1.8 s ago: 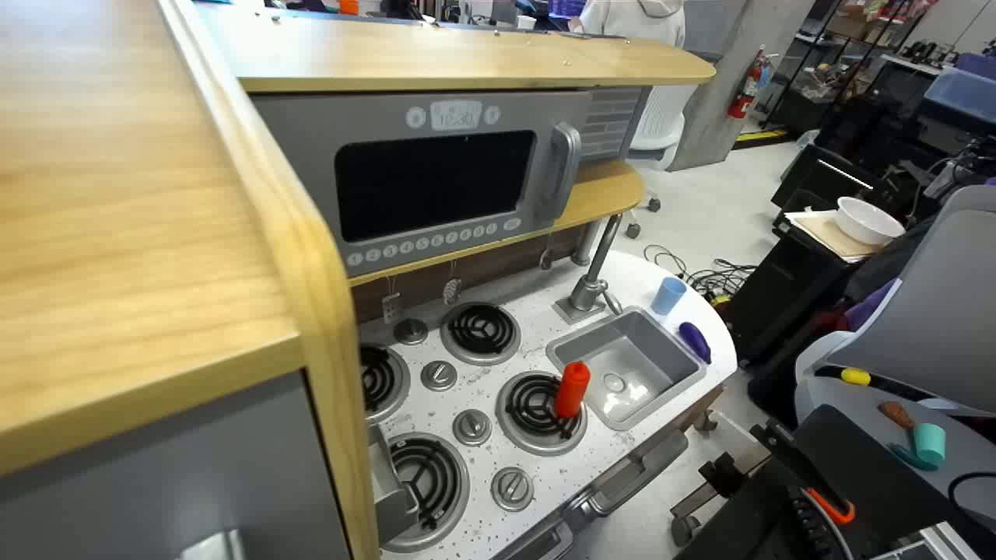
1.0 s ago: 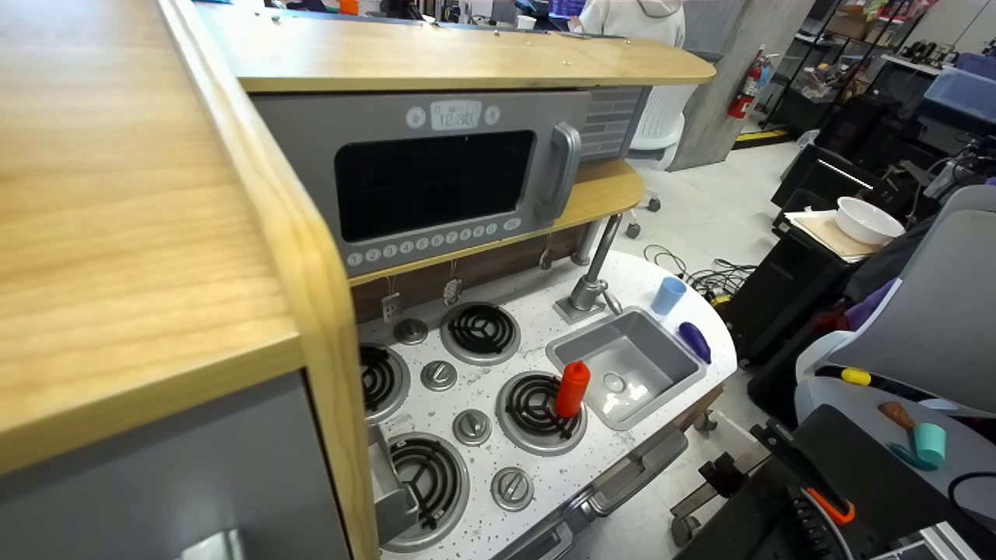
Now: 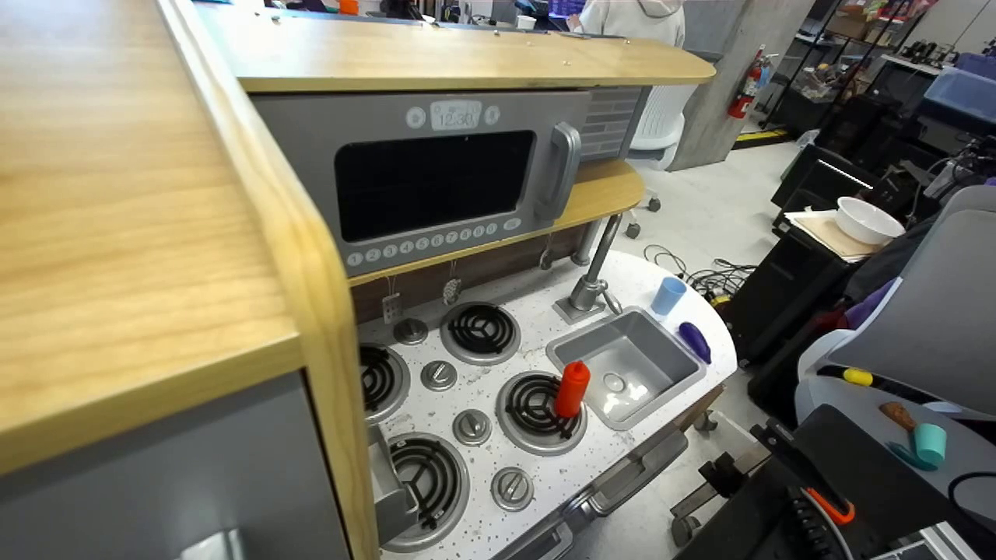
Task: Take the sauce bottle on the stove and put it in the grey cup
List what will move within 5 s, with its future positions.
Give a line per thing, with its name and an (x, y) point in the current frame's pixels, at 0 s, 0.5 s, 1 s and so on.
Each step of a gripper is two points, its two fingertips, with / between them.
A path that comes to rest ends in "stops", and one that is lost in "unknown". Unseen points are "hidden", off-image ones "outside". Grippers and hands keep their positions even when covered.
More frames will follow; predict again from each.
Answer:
red sauce bottle: (571, 390) (571, 390) (571, 390) (571, 390) (571, 390) (571, 390) (571, 390) (571, 390) (571, 390) (572, 387) (611, 367)
gripper: outside outside outside (862, 326)/(838, 395) (744, 349)/(710, 405) (671, 352)/(631, 396) (624, 358)/(583, 397) (606, 359)/(562, 395) (596, 363)/(552, 398) (583, 372)/(563, 388) (607, 351)/(588, 363)

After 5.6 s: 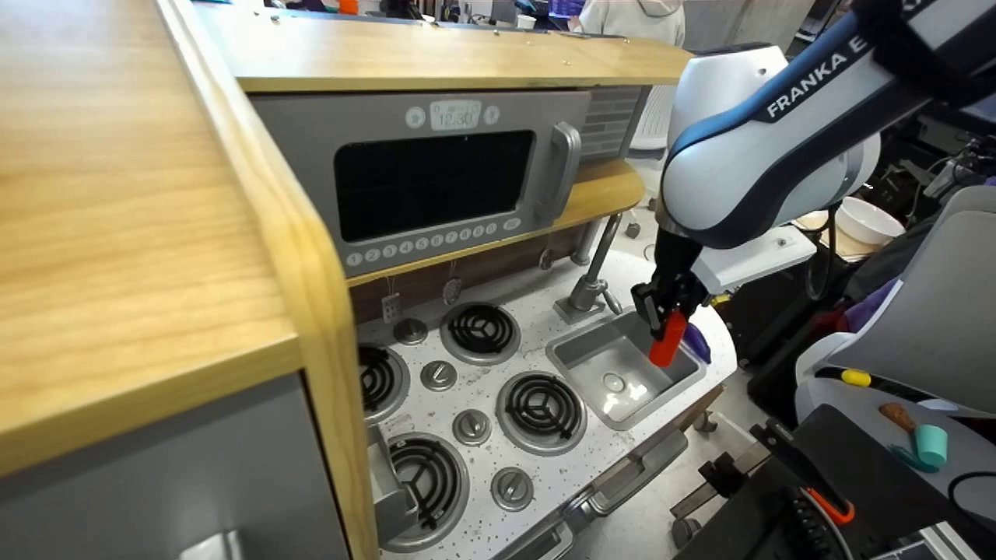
red sauce bottle: (668, 339) (694, 317) (715, 296) (710, 285) (724, 276) (739, 262) (732, 244) (714, 237) (691, 247) (689, 258) (698, 256)
gripper: (677, 327)/(658, 335) (718, 310)/(699, 314) (730, 291)/(709, 291) (725, 284)/(702, 279) (735, 276)/(713, 269) (760, 263)/(739, 255) (748, 242)/(728, 234) (729, 236)/(709, 228) (704, 246)/(684, 239) (704, 258)/(684, 251) (711, 255)/(691, 248)

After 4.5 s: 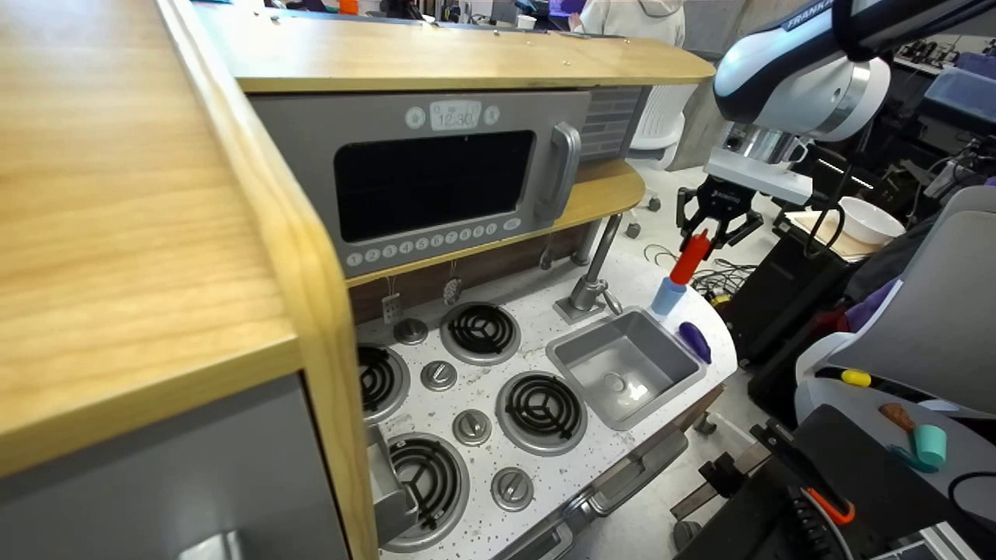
red sauce bottle: (689, 258) (698, 255) (712, 249) (711, 245) (701, 244) (692, 248) (689, 252) (690, 257) (691, 262) (691, 265) (686, 270)
gripper: (705, 258)/(685, 251) (712, 255)/(692, 247) (728, 249)/(708, 241) (726, 246)/(707, 239) (715, 241)/(695, 235) (706, 248)/(687, 241) (704, 251)/(685, 245) (704, 254)/(685, 249) (706, 261)/(686, 257) stops

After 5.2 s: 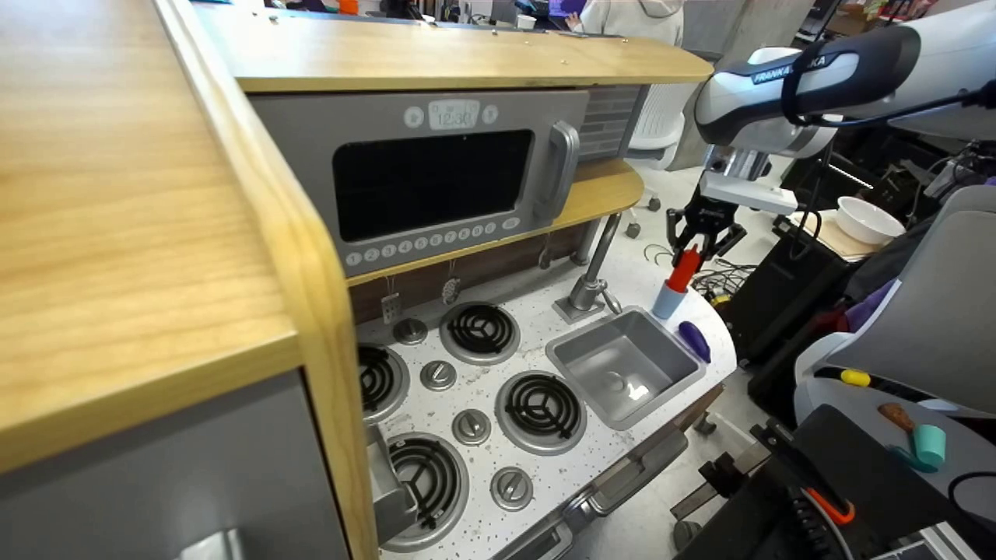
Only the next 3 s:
red sauce bottle: (683, 272) (668, 294) stops
gripper: (696, 271)/(677, 266) (706, 277)/(672, 270) (740, 234)/(693, 231) (729, 212)/(688, 212) (707, 243)/(676, 251) (693, 269)/(673, 286) (700, 320)/(681, 345)

